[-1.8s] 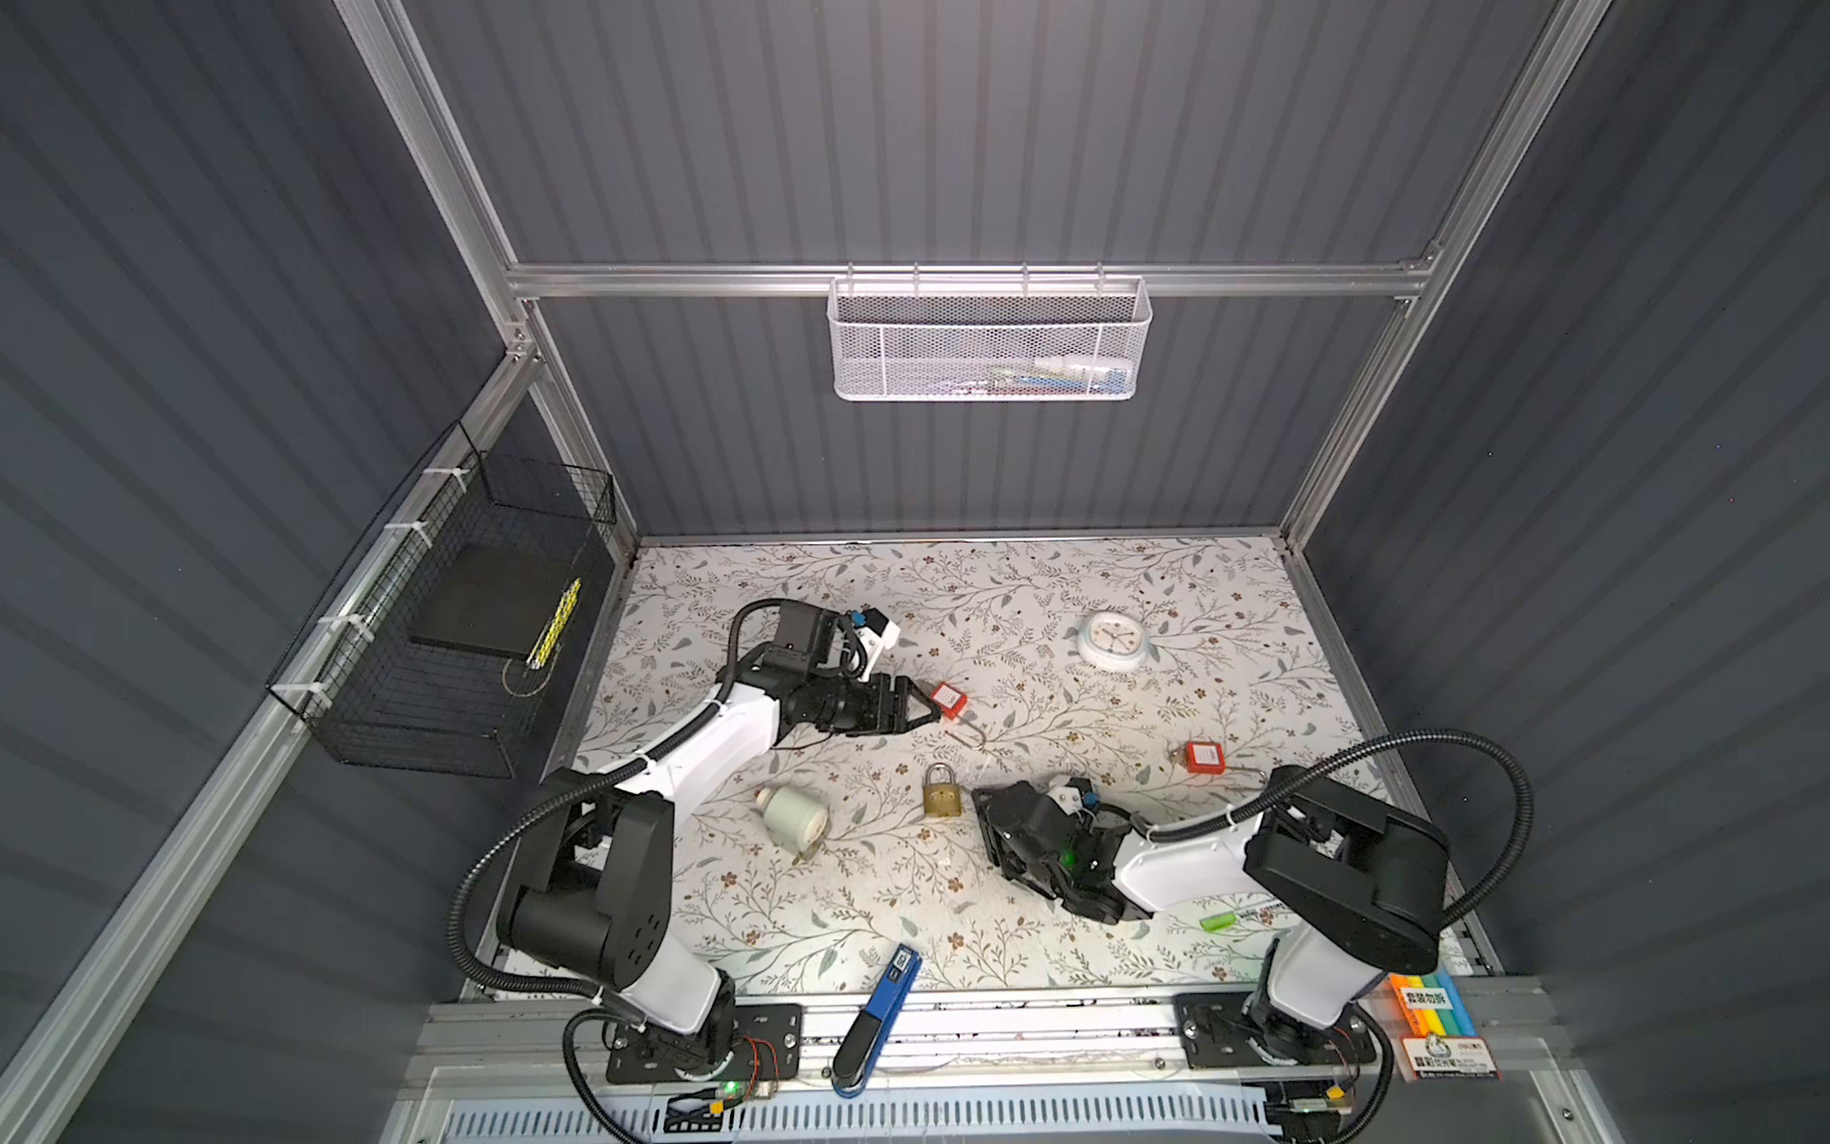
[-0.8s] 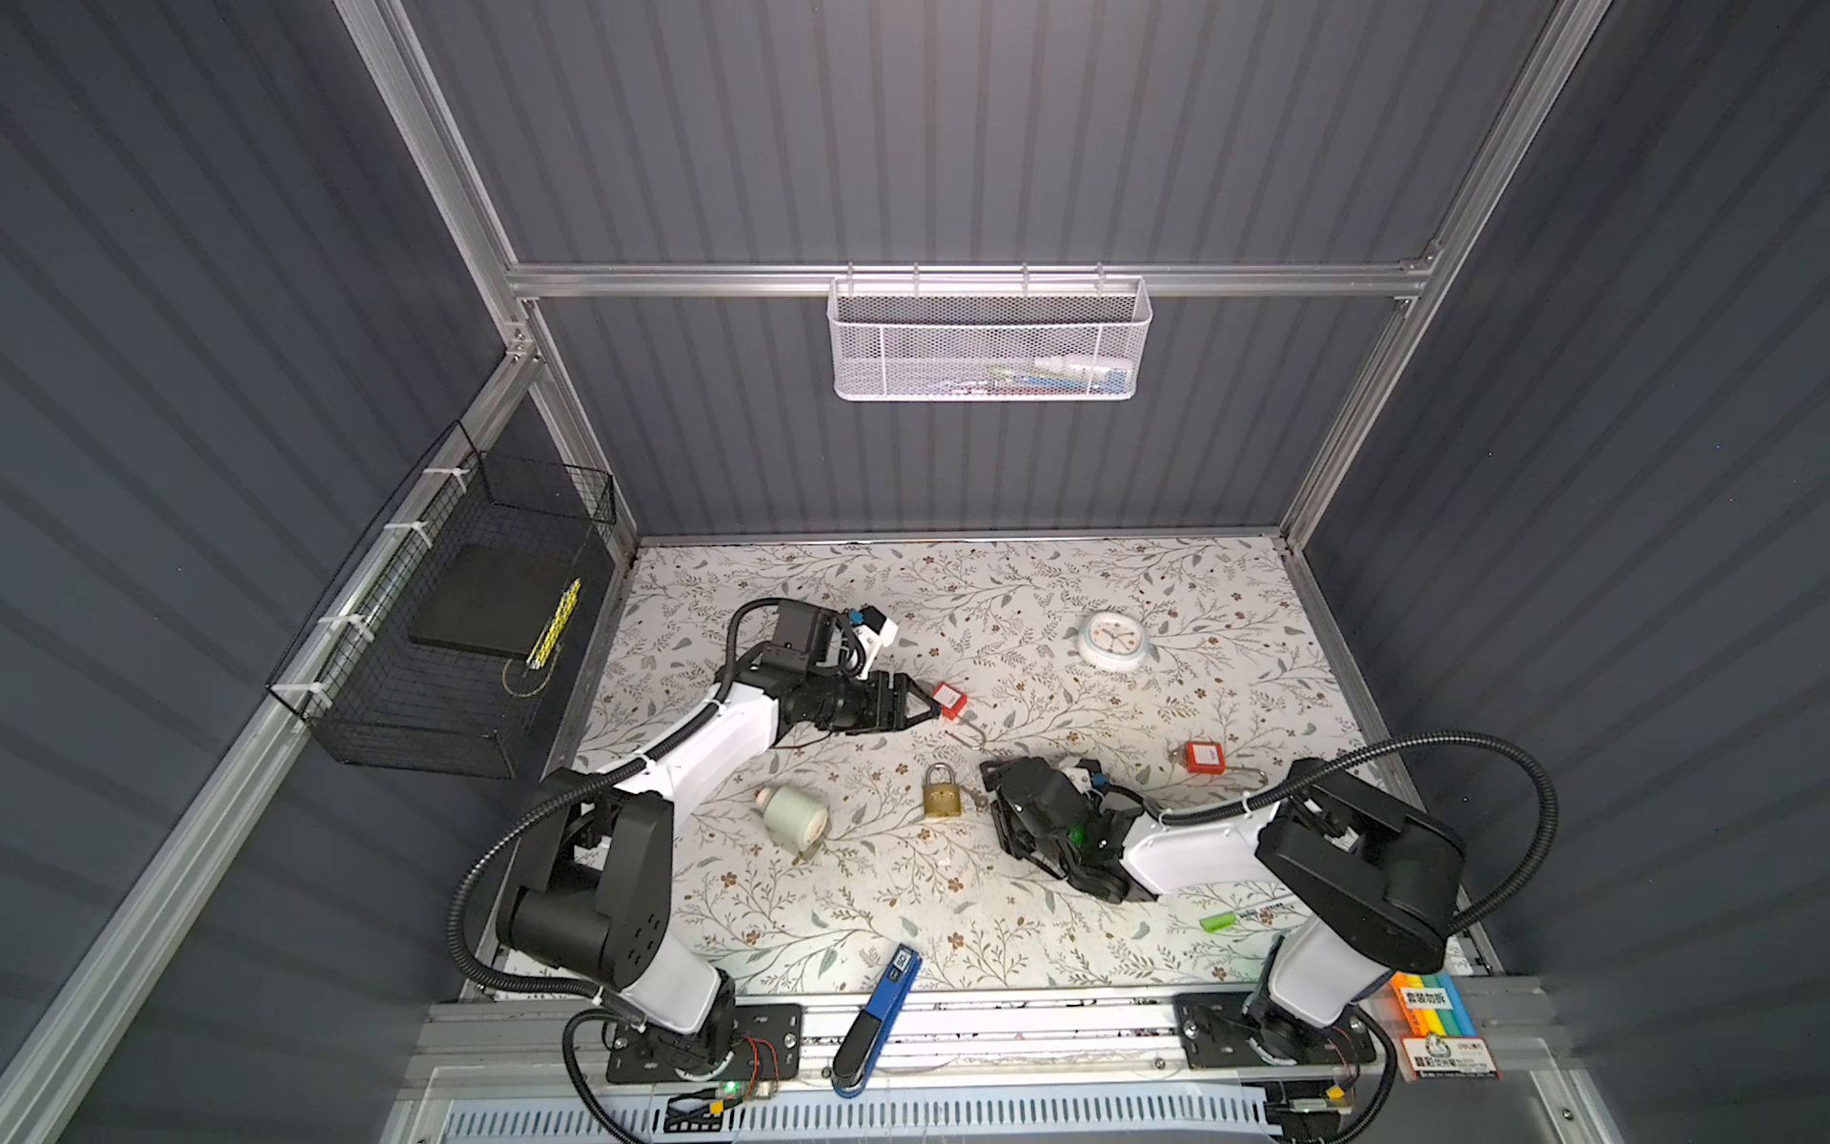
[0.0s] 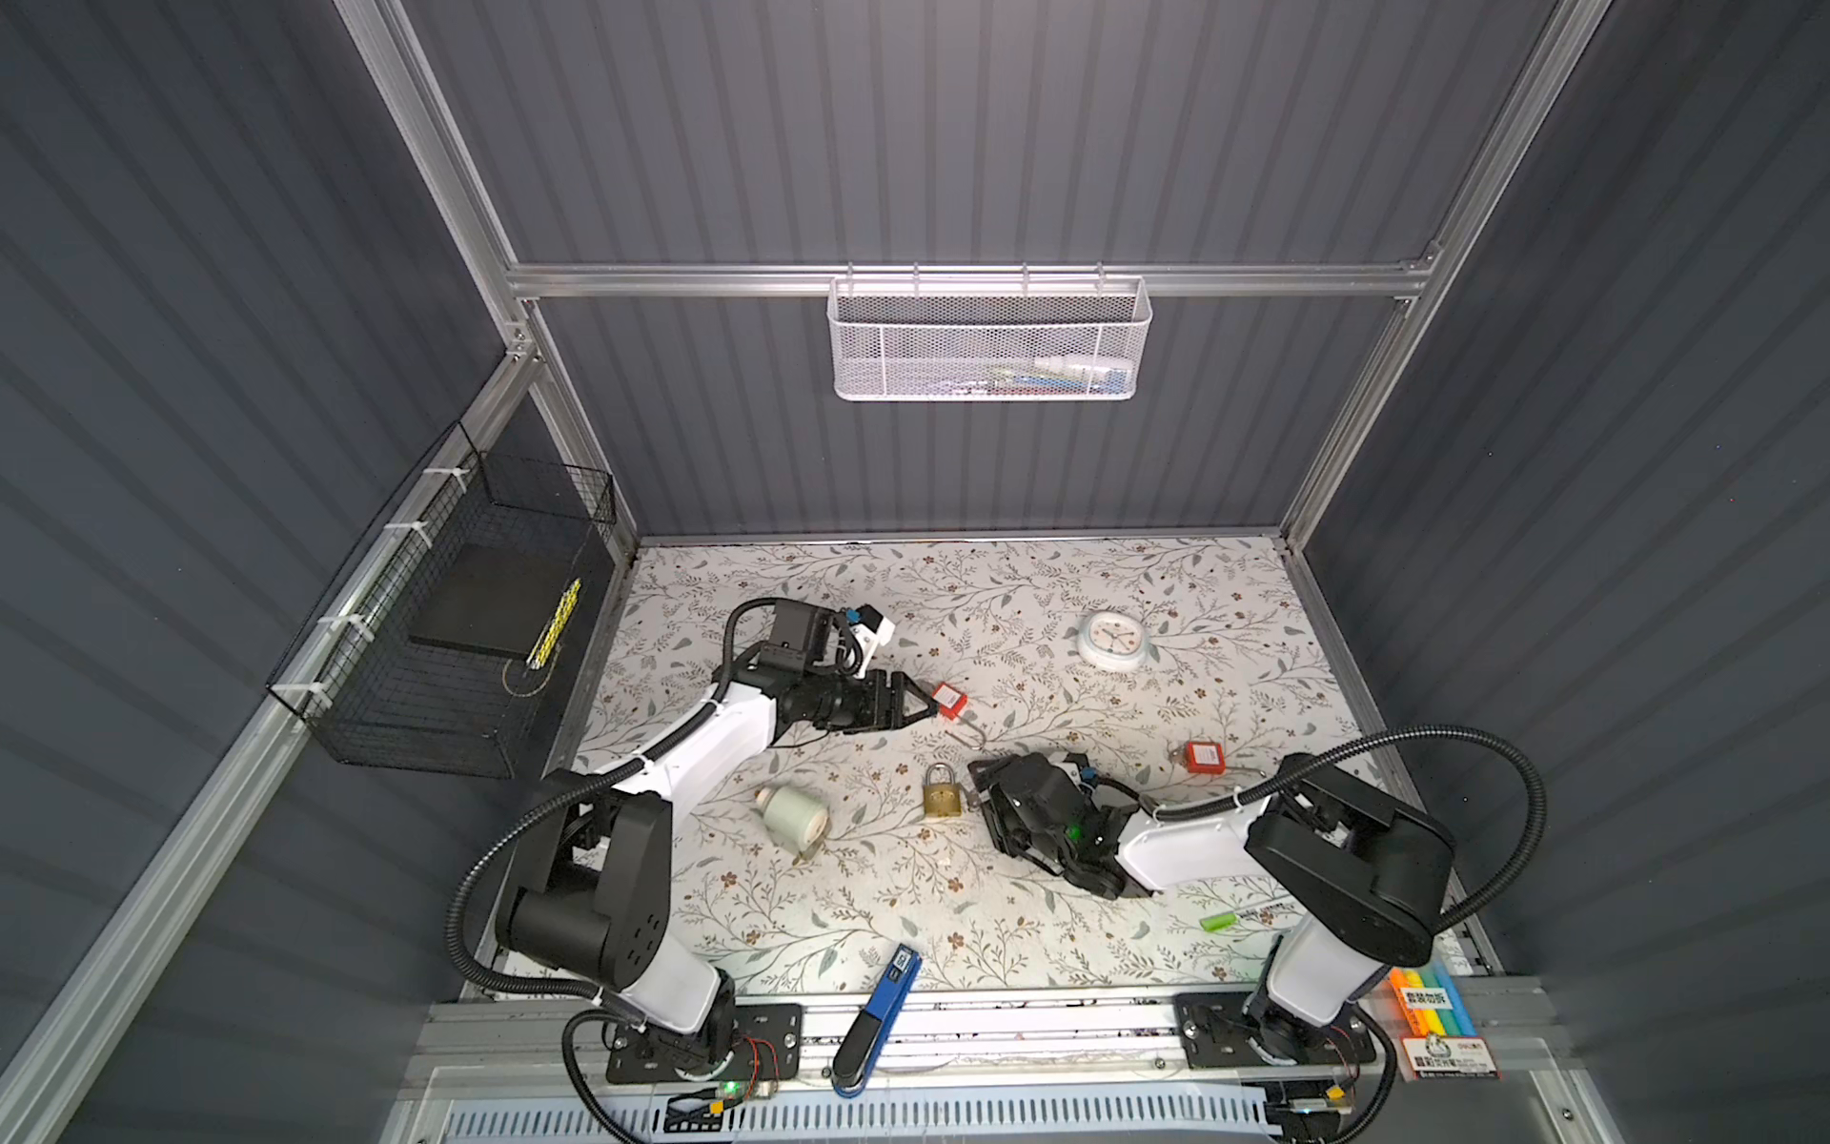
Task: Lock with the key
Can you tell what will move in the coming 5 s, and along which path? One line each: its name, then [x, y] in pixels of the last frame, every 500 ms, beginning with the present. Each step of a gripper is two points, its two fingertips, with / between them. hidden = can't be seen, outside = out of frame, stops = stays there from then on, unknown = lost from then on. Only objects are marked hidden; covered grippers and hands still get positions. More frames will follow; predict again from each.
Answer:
red padlock: [955, 706] [955, 706] [955, 706] [958, 706] [970, 702] [972, 701] [972, 701] [972, 701] [972, 701] [987, 632] [998, 632]
robot's left gripper: [901, 712]/[935, 708] [897, 711]/[931, 705] [911, 719]/[944, 707] [934, 718]/[968, 708] [956, 691]/[992, 684] [911, 651]/[948, 642] [881, 683]/[918, 672] [876, 694]/[911, 681] [874, 694]/[910, 682] [875, 658]/[913, 657] [958, 657]/[990, 662]
robot's right gripper: [969, 762]/[980, 798] [983, 749]/[997, 785] [1030, 697]/[1062, 726] [1039, 715]/[1077, 735] [1055, 743]/[1095, 765] [1038, 702]/[1086, 721] [983, 672]/[1034, 675] [956, 680]/[1000, 677] [965, 684]/[990, 682] [980, 625]/[998, 637] [992, 617]/[1004, 636]

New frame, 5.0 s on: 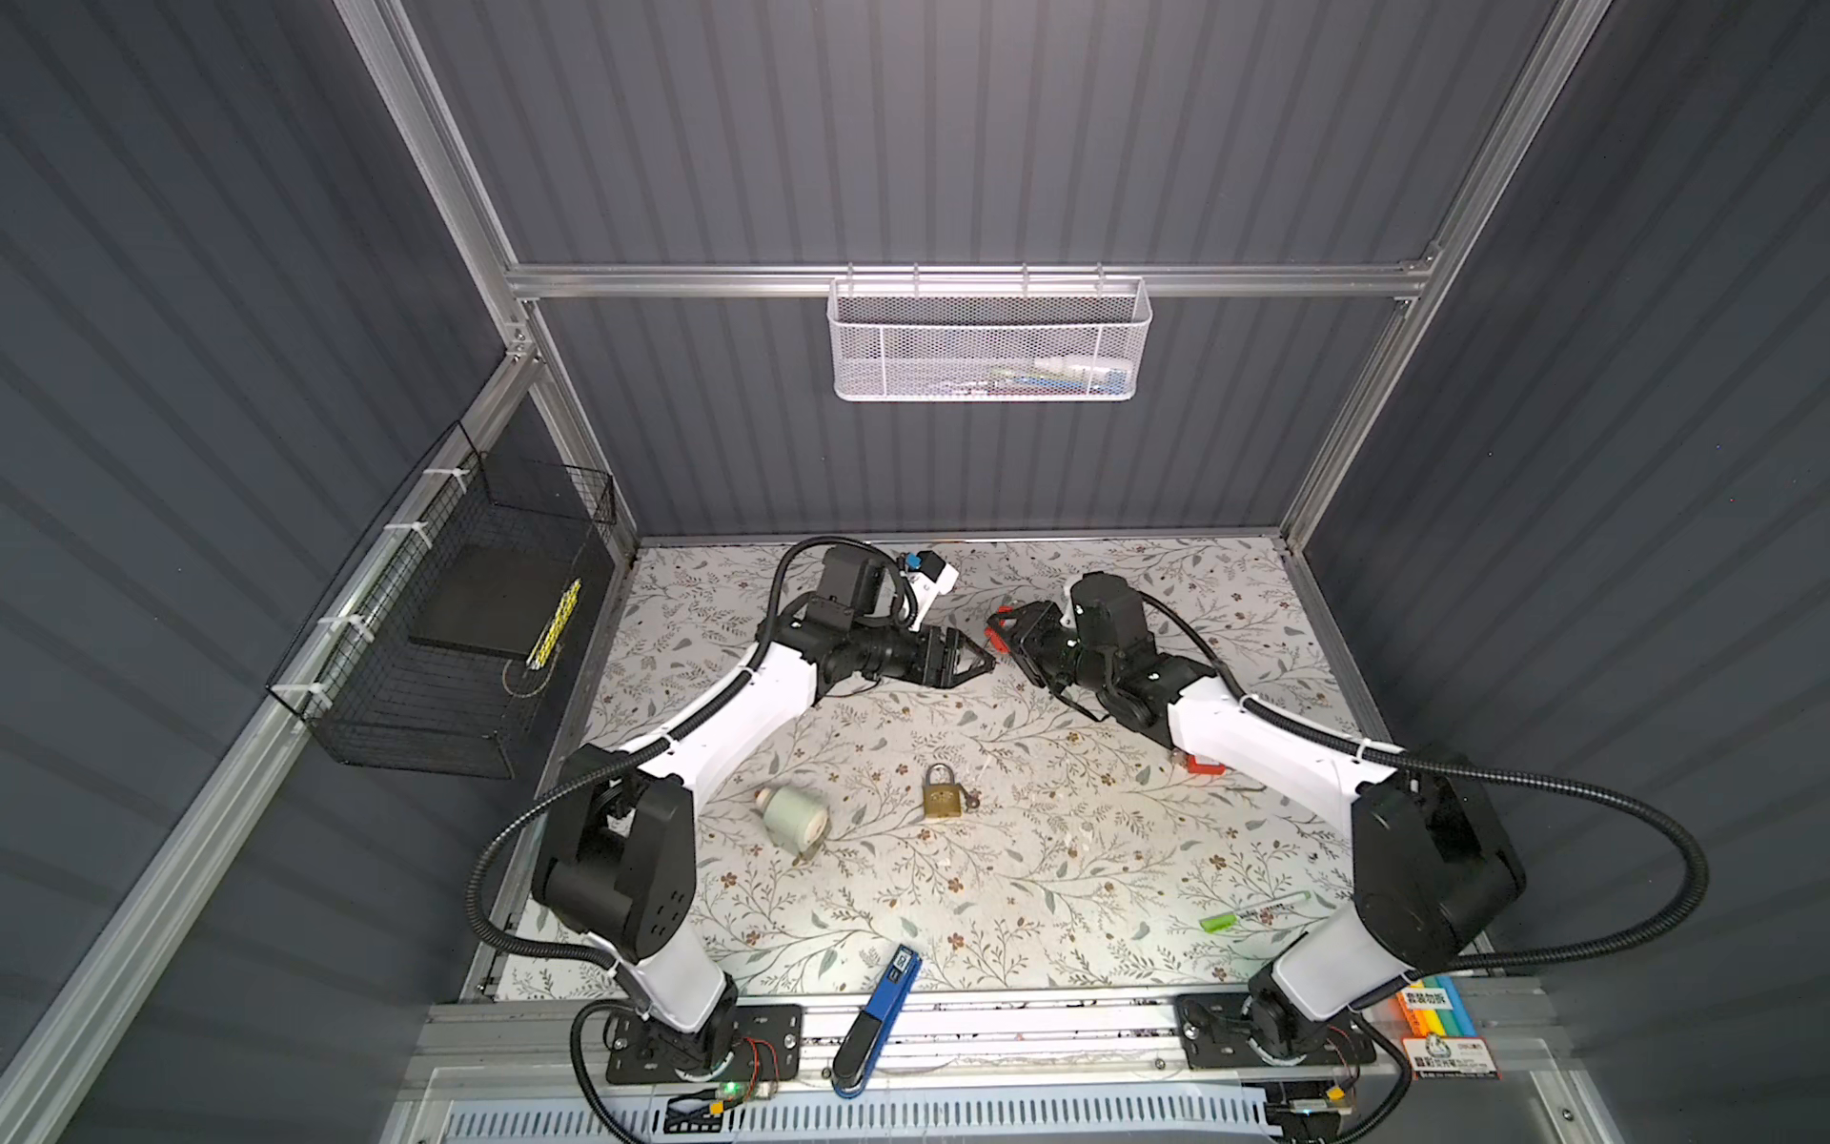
red padlock: [998, 632] [1004, 626] [1010, 612] [1007, 623] [988, 662] [976, 691] [975, 698] [975, 696] [973, 691] [999, 676] [1026, 669]
small key: hidden hidden [1044, 586] [1042, 607] [1027, 650] [1016, 681] [1017, 689] hidden hidden hidden hidden
robot's left gripper: [958, 657]/[990, 662] [986, 657]/[994, 658] [993, 644]/[995, 645] [982, 653]/[982, 655] [951, 678]/[951, 681] [938, 708]/[938, 710] [940, 712]/[941, 714] [941, 712]/[941, 714] [938, 695]/[942, 718] [939, 659]/[951, 711] [959, 661]/[966, 690]
robot's right gripper: [992, 617]/[1004, 636] [997, 613]/[1009, 631] [1003, 594]/[1026, 624] [1072, 643]/[1113, 619] [1047, 699]/[1065, 632] [1033, 720]/[1034, 649] [996, 721]/[988, 658] [981, 707]/[976, 675] [976, 699]/[974, 685] [1000, 681]/[999, 668] [1035, 680]/[1035, 666]

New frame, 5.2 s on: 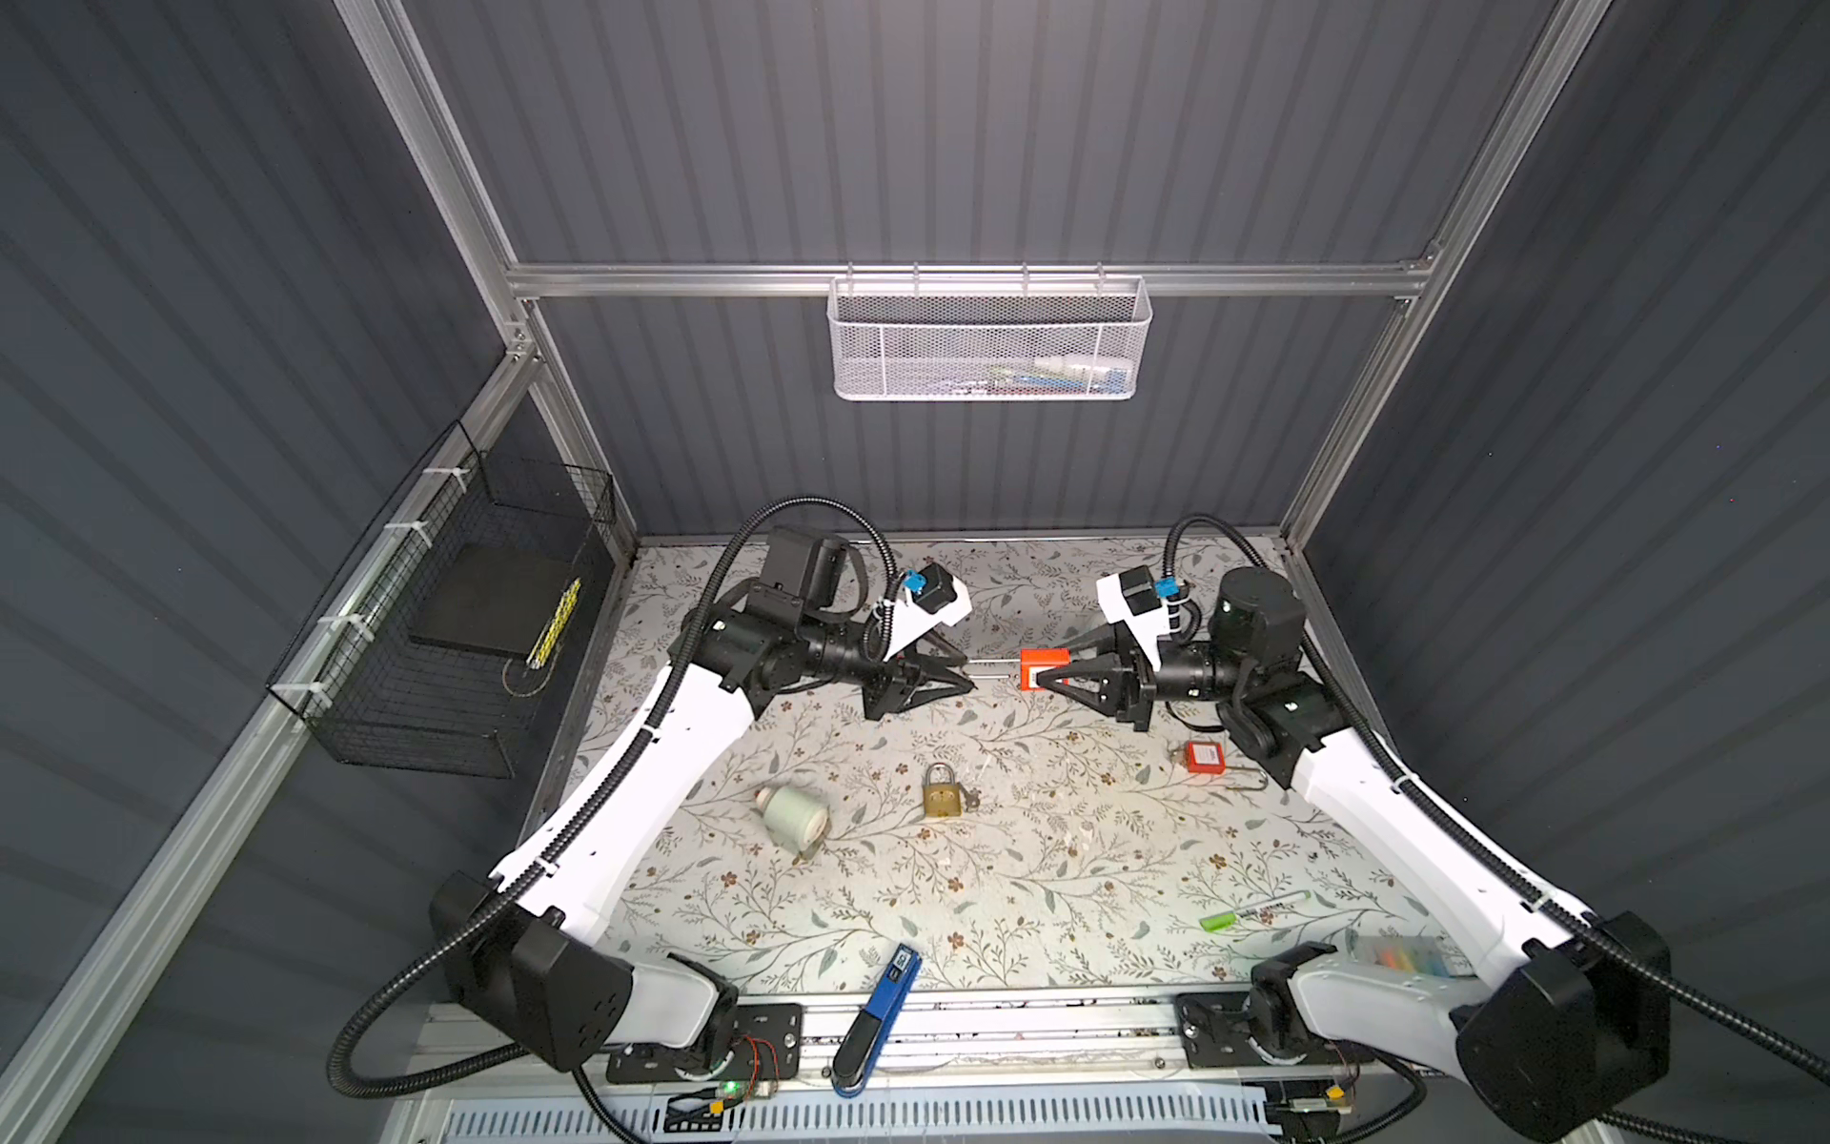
red padlock: [1035, 669] [1029, 672] [1024, 664] [1016, 660] [1004, 658] [993, 663] [992, 661] [990, 659] [984, 652] stops
robot's left gripper: [963, 661]/[969, 686] [968, 680]/[969, 682] [964, 672]/[964, 674] [960, 668]/[960, 670] [961, 667]/[962, 669] [981, 650]/[990, 681] [986, 637]/[996, 673] [992, 651]/[994, 662] [976, 638]/[979, 649] stops
robot's right gripper: [1036, 680]/[1036, 666] [1032, 682]/[1032, 668] [1023, 673]/[1022, 660] [1017, 670]/[1016, 658] [1002, 668]/[1002, 655] [992, 674]/[993, 660] [993, 672]/[993, 659] [993, 675]/[992, 662] [1002, 690]/[1003, 644] [1023, 665]/[1032, 613] [1012, 658]/[1025, 609]

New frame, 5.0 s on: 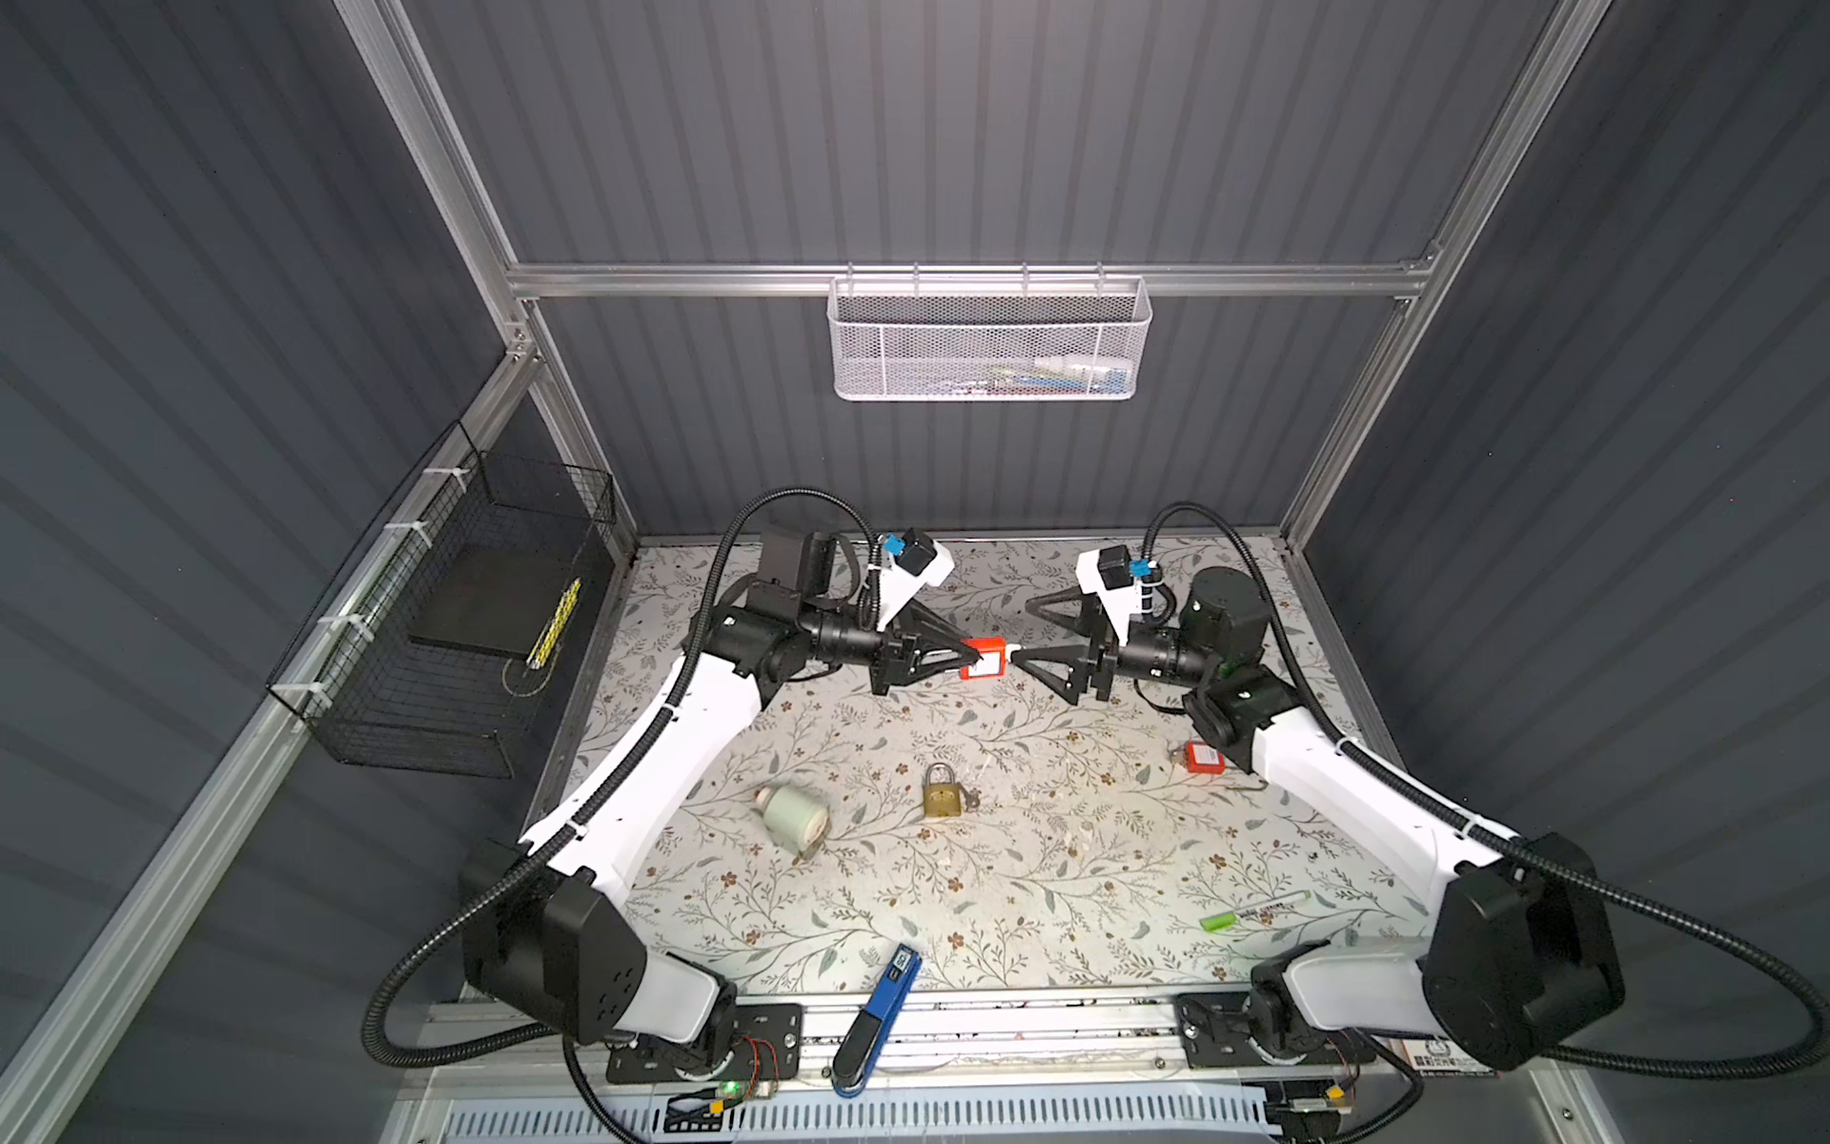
red padlock: [975, 658] [975, 655] [975, 658] [972, 658] [972, 658] [981, 667] [972, 658] [981, 689] [991, 769] [1000, 794] [1009, 801]
small key: [1015, 655] [1012, 652] [1012, 655] [1012, 655] [1012, 655] [1024, 666] [1079, 656] [1095, 664] [1109, 662] [1116, 666] [1120, 673]
robot's left gripper: [971, 644]/[974, 655] [969, 644]/[972, 655] [969, 645]/[972, 655] [968, 644]/[971, 655] [968, 645]/[971, 656] [973, 649]/[975, 660] [960, 641]/[964, 652] [976, 663]/[980, 673] [990, 769]/[994, 779] [1007, 777]/[1010, 786] [1013, 786]/[1016, 794]
robot's right gripper: [1012, 658]/[1025, 609] [1022, 712]/[1041, 664] [1032, 661]/[1039, 614] [1023, 653]/[1021, 629] [1010, 655]/[1009, 654] [1023, 664]/[1023, 664] [1099, 652]/[1099, 652] [1101, 665]/[1101, 665] [1116, 664]/[1116, 664] stops

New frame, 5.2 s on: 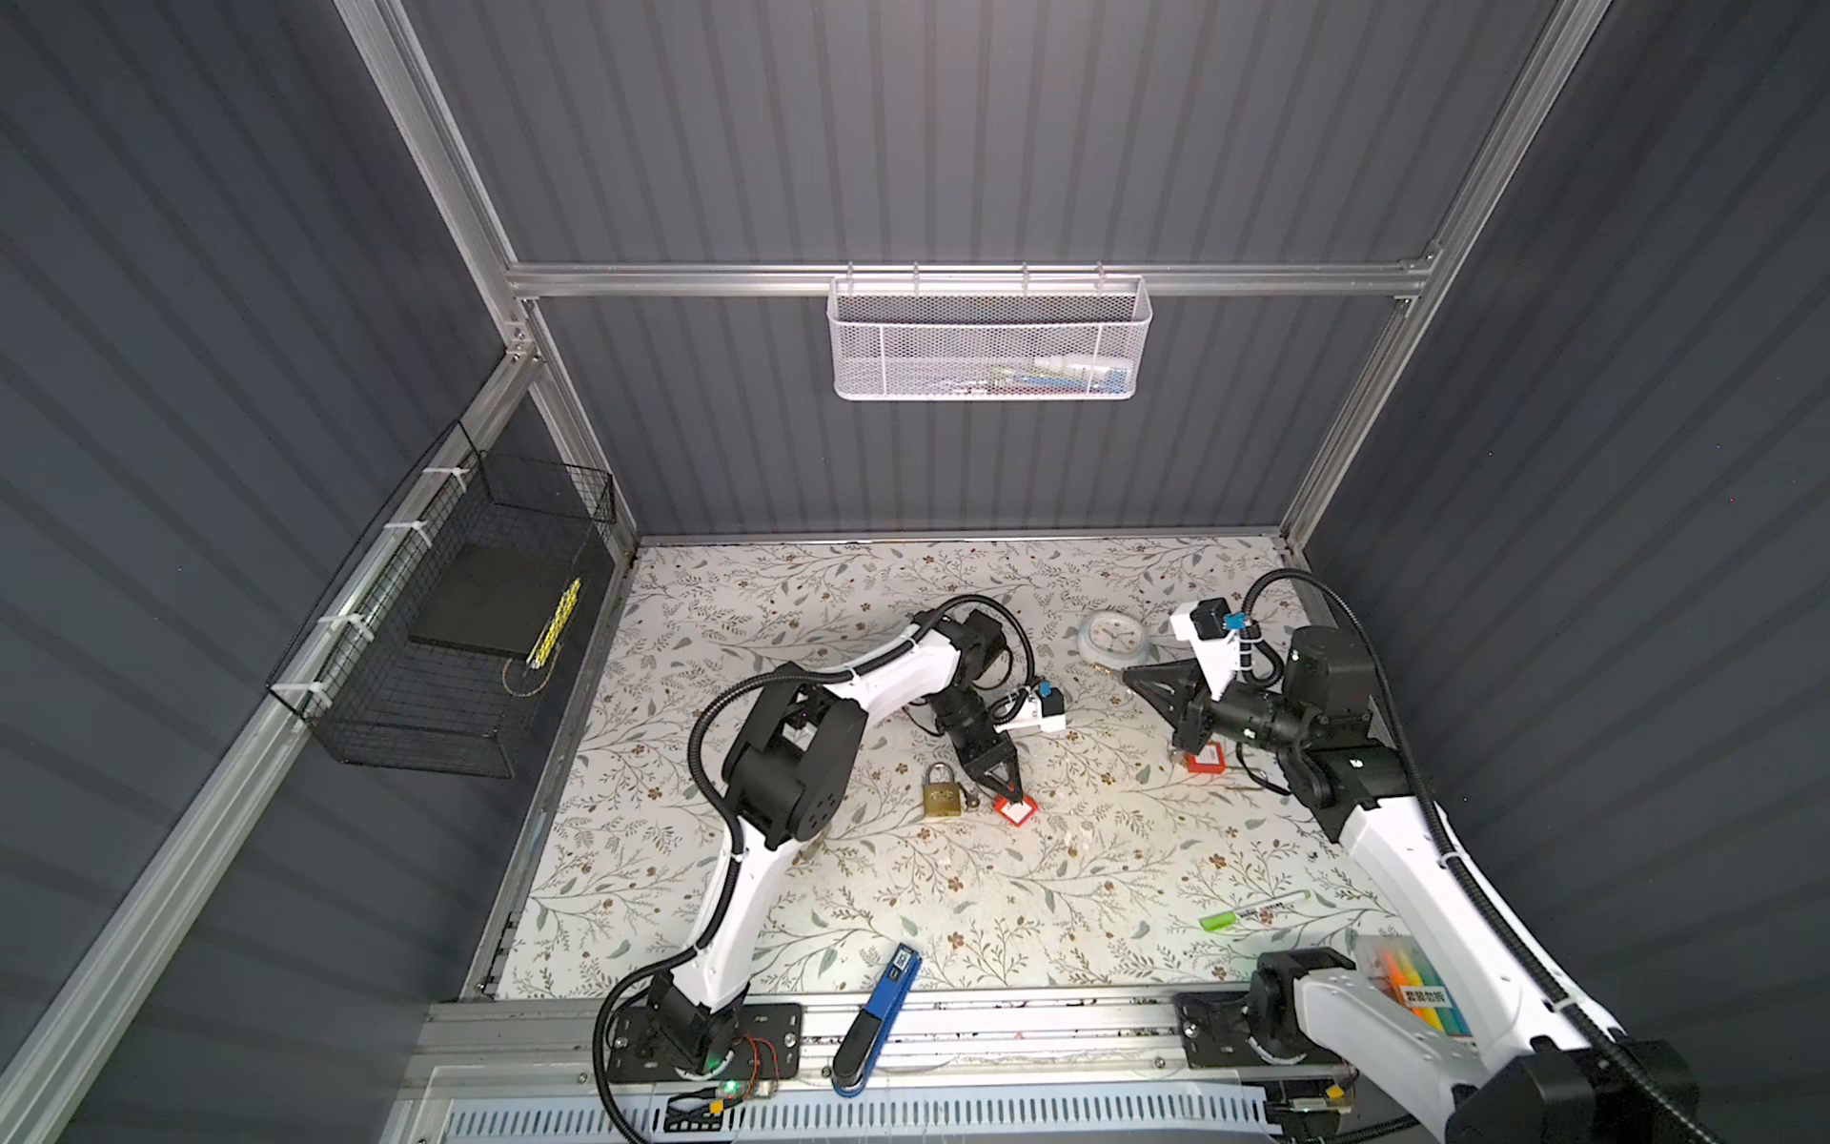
robot's left gripper: [1015, 792]/[1018, 799] [1022, 776]/[1027, 786] [1020, 763]/[1030, 784] [1019, 733]/[1034, 767] [1020, 743]/[1039, 793] [1012, 741]/[1032, 797] [1020, 740]/[1043, 797] [1017, 743]/[1039, 801] [1014, 750]/[1036, 808] [997, 753]/[1020, 812] [985, 754]/[1007, 814]

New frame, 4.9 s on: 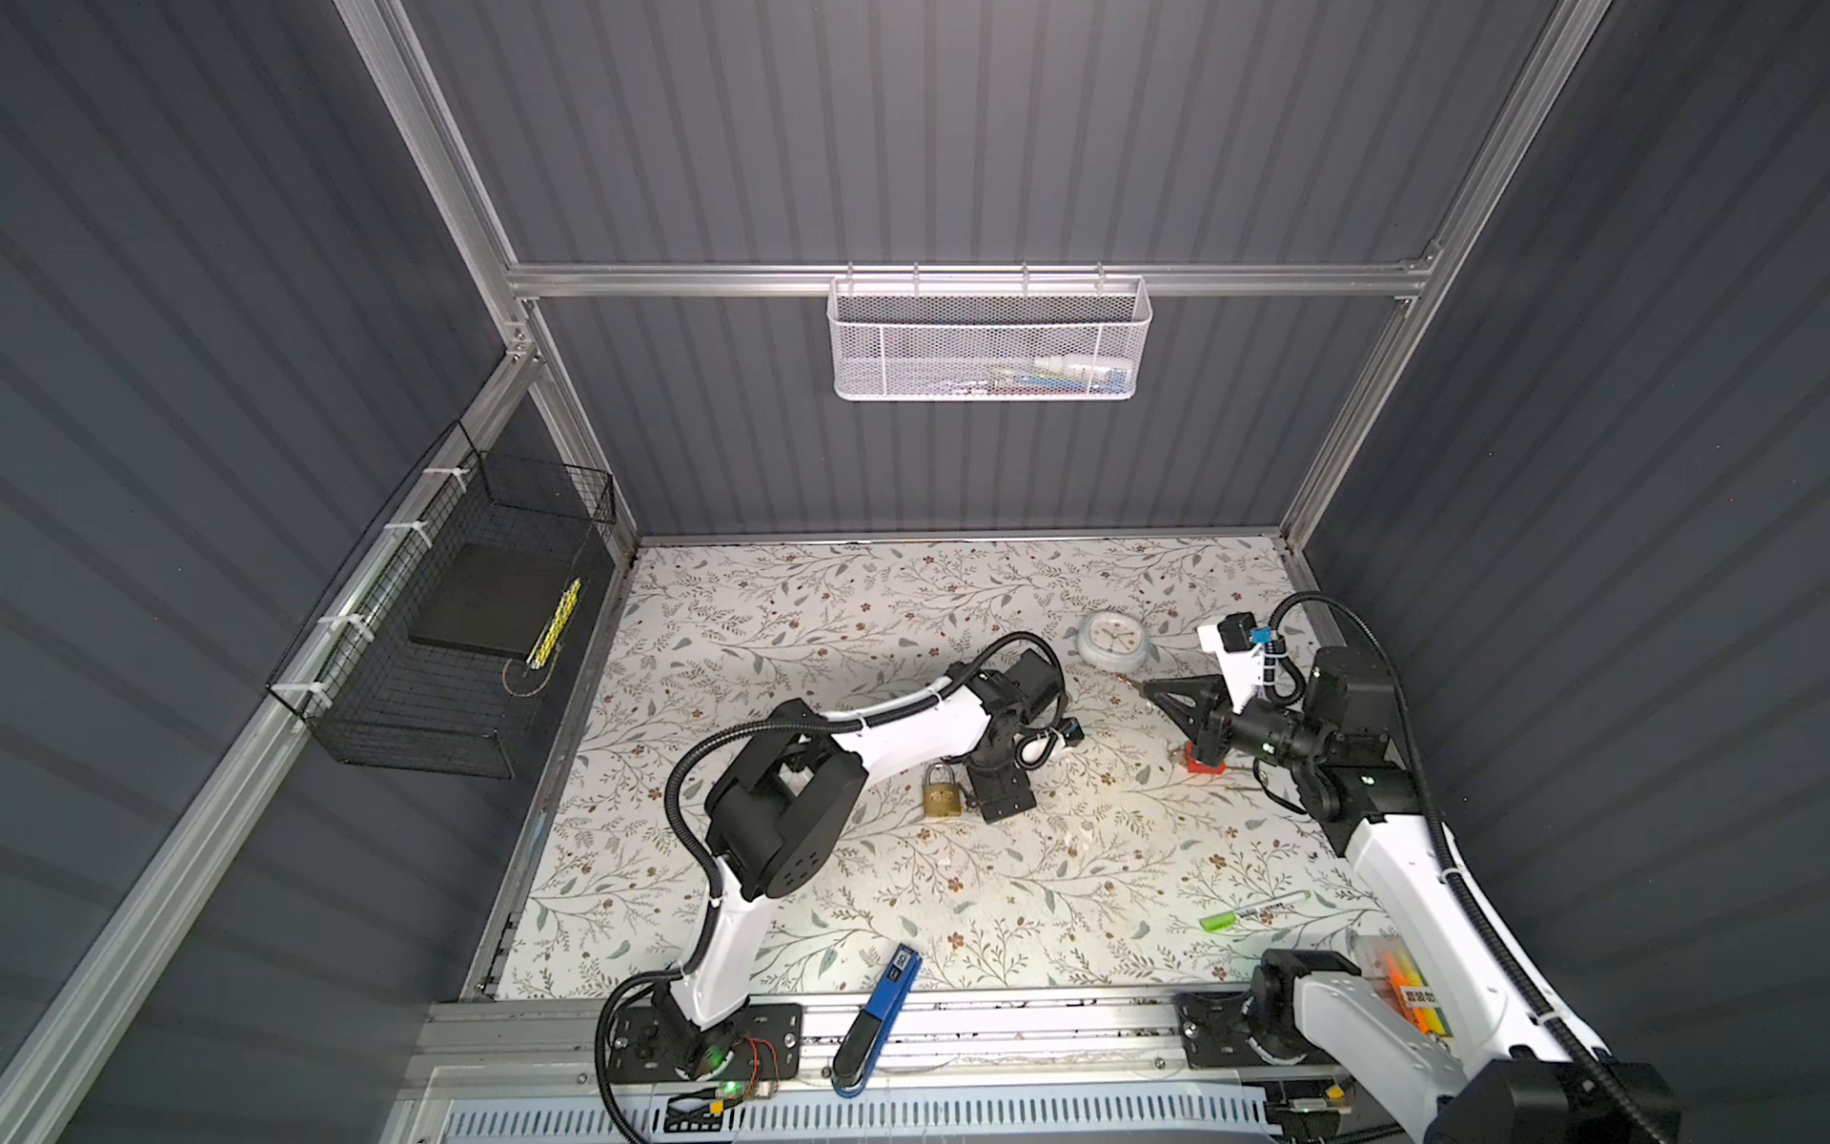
small key: [1138, 684] [1138, 684] [1138, 684] [1138, 684] [1138, 684] [1136, 684] [1135, 684] [1135, 684] [1135, 681] [1128, 699] [1081, 758]
robot's left gripper: [987, 754]/[1009, 814] [978, 753]/[999, 813] [994, 758]/[1017, 816] [1009, 765]/[1032, 816] [1005, 779]/[1022, 820] [999, 785]/[1009, 816] [996, 783]/[1002, 818] [997, 776]/[1003, 823] [1005, 752]/[1012, 806] [937, 690]/[970, 739] [938, 687]/[985, 729]
robot's right gripper: [1146, 688]/[1146, 688] [1146, 688]/[1146, 688] [1146, 688]/[1146, 688] [1146, 689]/[1146, 689] [1146, 689]/[1146, 689] [1145, 689]/[1145, 689] [1145, 689]/[1145, 689] [1145, 689]/[1145, 689] [1146, 685]/[1146, 685] [1147, 698]/[1148, 698] [1076, 766]/[1076, 766]

